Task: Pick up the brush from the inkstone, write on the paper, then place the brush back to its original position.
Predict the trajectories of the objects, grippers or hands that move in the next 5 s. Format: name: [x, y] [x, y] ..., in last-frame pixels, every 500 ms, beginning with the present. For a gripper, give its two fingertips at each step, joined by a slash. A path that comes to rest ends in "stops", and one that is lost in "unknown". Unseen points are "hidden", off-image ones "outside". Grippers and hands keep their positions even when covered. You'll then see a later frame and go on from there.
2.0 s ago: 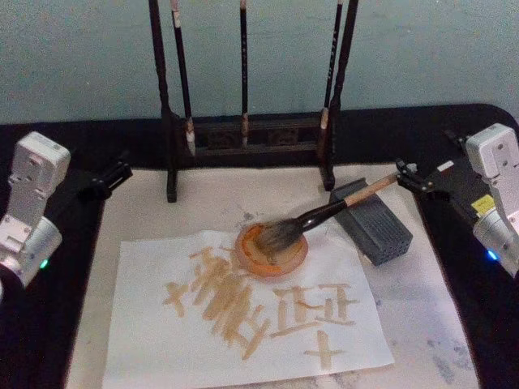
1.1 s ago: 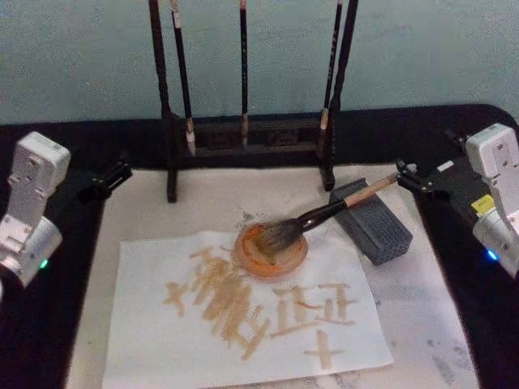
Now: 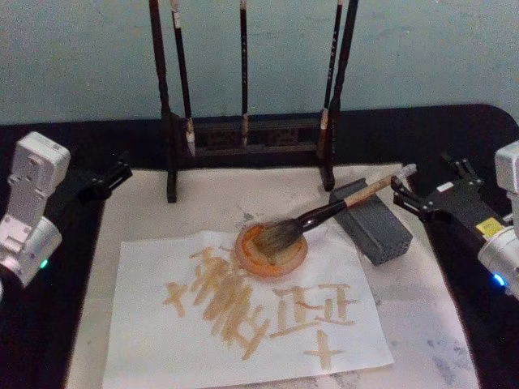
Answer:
robot's right gripper: [395, 183]/[442, 161] [385, 193]/[425, 180] [387, 194]/[419, 193] [392, 185]/[416, 193] [392, 175]/[412, 188] [393, 174]/[409, 191] [385, 175]/[398, 194] [378, 173]/[391, 192] [379, 173]/[392, 192] [380, 173]/[393, 192] [383, 168]/[393, 188]

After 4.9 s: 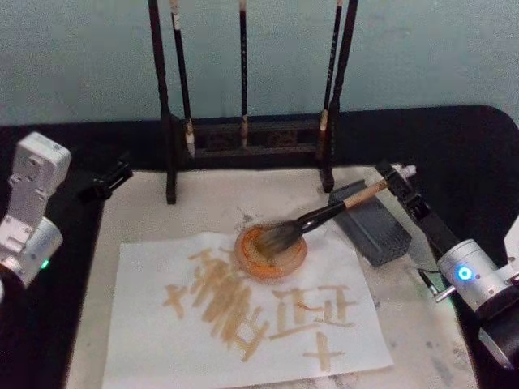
large calligraphy brush: [326, 212] [324, 215] [324, 216] [325, 215] [326, 215] [326, 215] [325, 214] [323, 213] [310, 211] [301, 209] [301, 204]
robot's right gripper: [382, 170]/[393, 190] [381, 168]/[388, 189] [378, 172]/[384, 194] [380, 175]/[388, 199] [380, 175]/[387, 199] [380, 179]/[385, 194] [383, 185]/[385, 189] [381, 184]/[383, 188] [361, 175]/[365, 178] [348, 166]/[353, 168] [343, 153]/[349, 154]

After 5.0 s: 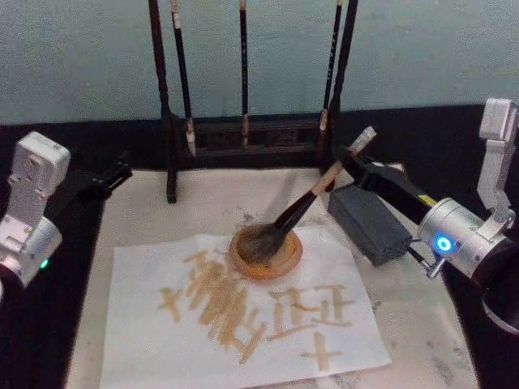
large calligraphy brush: [301, 204] [302, 198] [292, 201] [284, 200] [283, 191] [261, 209] [240, 253] [248, 274] [261, 272] [278, 261] [286, 254]
robot's right gripper: [343, 153]/[349, 154] [336, 145]/[343, 144] [309, 154]/[317, 150] [292, 157]/[300, 150] [290, 148]/[298, 140] [266, 169]/[273, 158] [244, 214]/[250, 203] [253, 230]/[259, 221] [275, 228]/[281, 219] [301, 221]/[307, 212] [306, 217]/[313, 208]

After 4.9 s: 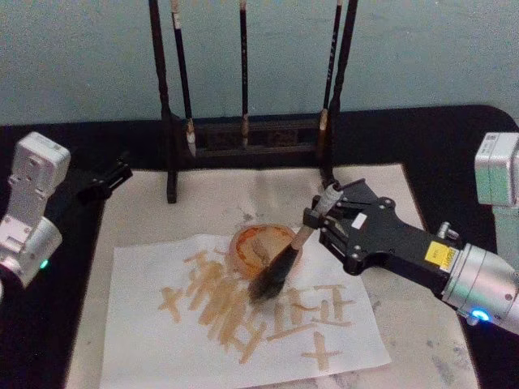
large calligraphy brush: [289, 252] [271, 263] [257, 280] [258, 288] [282, 276] [286, 258] [283, 234] [283, 205] [296, 188] [303, 190] [310, 199]
robot's right gripper: [308, 216]/[315, 208] [283, 222]/[289, 212] [254, 240]/[260, 230] [270, 246]/[276, 237] [307, 231]/[313, 223] [315, 217]/[321, 209] [300, 187]/[307, 179] [312, 146]/[318, 142] [333, 131]/[339, 132] [346, 137]/[351, 140] [358, 154]/[363, 158]

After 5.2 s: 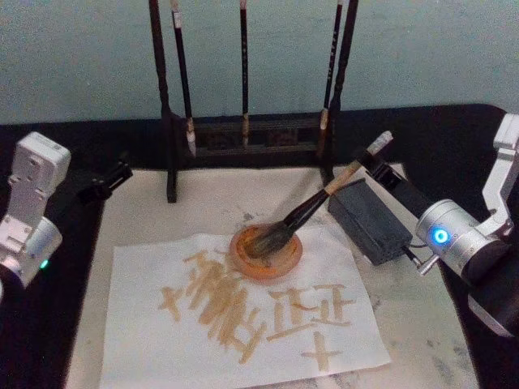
large calligraphy brush: [313, 202] [312, 206] [313, 210] [314, 211] [316, 212] [319, 212] [323, 213] stops
robot's right gripper: [360, 156]/[365, 160] [359, 161]/[364, 166] [362, 169]/[367, 174] [364, 170]/[370, 175] [359, 166]/[372, 178] [365, 167]/[390, 191] [381, 179]/[409, 206] [388, 172]/[427, 191] [363, 164]/[415, 161] [326, 172]/[380, 149] [320, 182]/[373, 156]

